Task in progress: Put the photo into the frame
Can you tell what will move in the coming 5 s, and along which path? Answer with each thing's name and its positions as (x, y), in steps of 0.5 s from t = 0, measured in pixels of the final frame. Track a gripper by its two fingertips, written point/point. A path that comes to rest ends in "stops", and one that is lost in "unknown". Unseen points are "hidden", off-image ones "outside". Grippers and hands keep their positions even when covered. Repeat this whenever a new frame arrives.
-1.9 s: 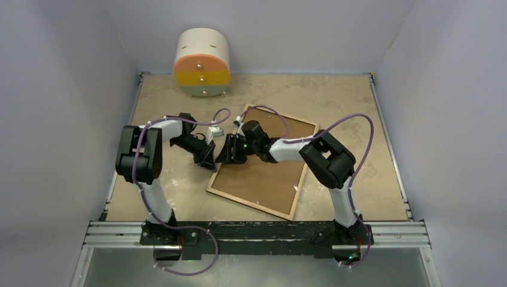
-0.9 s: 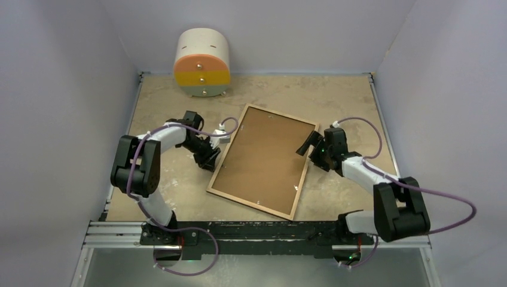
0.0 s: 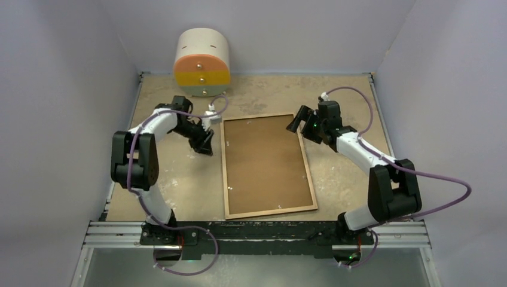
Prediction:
picture frame: (265, 163) (265, 163) (265, 163) (265, 163) (265, 163) (265, 163) (265, 163) (264, 162) (259, 157) stops
robot's left gripper: (211, 150)/(214, 155) (219, 153)/(221, 154) (221, 154)/(223, 155) (222, 153)/(223, 155) (221, 153)/(223, 154) (221, 153)/(223, 154) (214, 154)/(217, 159) (220, 169)/(222, 175) (223, 181)/(225, 194) (198, 123)/(205, 136) (190, 123)/(197, 131)
robot's right gripper: (287, 128)/(303, 136) (237, 131)/(249, 133) (222, 138)/(233, 140) (221, 139)/(230, 141) (219, 141)/(226, 143) (219, 140)/(227, 142) (279, 107)/(292, 117) (282, 121)/(297, 131) (254, 110)/(270, 114) (295, 122)/(312, 132) (295, 169)/(311, 180)

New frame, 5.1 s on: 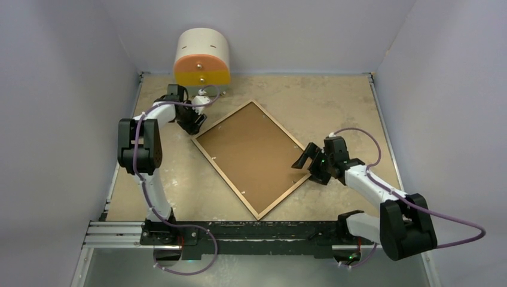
picture frame: (257, 155) (261, 162) (262, 167) stops
robot's left gripper: (191, 125)/(198, 133) (195, 150)/(199, 160) (200, 170)/(203, 177) (204, 171)/(206, 174) (204, 173)/(205, 174) (204, 173)/(205, 174) (204, 173)/(205, 174) (204, 173)/(204, 174) (203, 172)/(204, 174) (193, 165)/(197, 175) (189, 165)/(192, 176)
robot's right gripper: (293, 166)/(309, 178) (300, 145)/(316, 157) (292, 126)/(308, 135) (229, 158)/(240, 160) (211, 168)/(220, 169) (206, 170)/(214, 172) (204, 171)/(212, 172) (204, 169)/(211, 172) (208, 171)/(218, 172) (240, 201)/(250, 190) (248, 210)/(254, 201)

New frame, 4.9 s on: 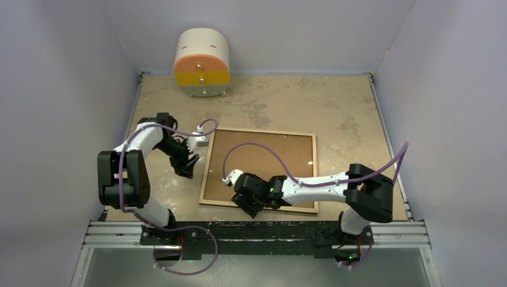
picture frame: (261, 168) (261, 169) (255, 161) (248, 160) (246, 158) (246, 155) (246, 153) (243, 150) (244, 143) (260, 139) (268, 140)
robot's left gripper: (189, 166)/(193, 177) (188, 158)/(192, 175) (192, 157)/(187, 183) (194, 158)/(190, 170) (194, 153)/(192, 159) (194, 147)/(192, 152) (194, 146)/(192, 151) (193, 136)/(188, 153) (175, 79)/(187, 106) (175, 86)/(191, 108) (180, 111)/(195, 130)
robot's right gripper: (247, 211)/(255, 200) (249, 207)/(251, 203) (230, 185)/(232, 182) (219, 173)/(221, 171) (219, 170)/(221, 168) (222, 172)/(237, 150) (230, 187)/(239, 164) (238, 172)/(240, 167) (230, 139)/(234, 134) (278, 106)/(283, 105) (293, 140)/(296, 141)

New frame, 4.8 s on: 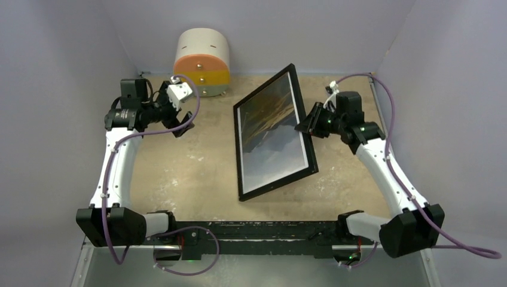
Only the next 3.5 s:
picture frame: (270, 136) (263, 148) (259, 156) (258, 158) stops
robot's left gripper: (180, 104)/(194, 124) (177, 118)/(192, 136) (176, 124)/(192, 141) (175, 125)/(191, 142) (176, 127)/(192, 143) (178, 136)/(197, 145) (176, 129)/(197, 136) (183, 135)/(204, 143)
robot's right gripper: (296, 128)/(299, 129) (291, 153)/(294, 154) (291, 159)/(294, 161) (290, 162)/(298, 166) (291, 160)/(307, 166) (327, 136)/(347, 146) (333, 135)/(354, 144) (330, 131)/(351, 138)

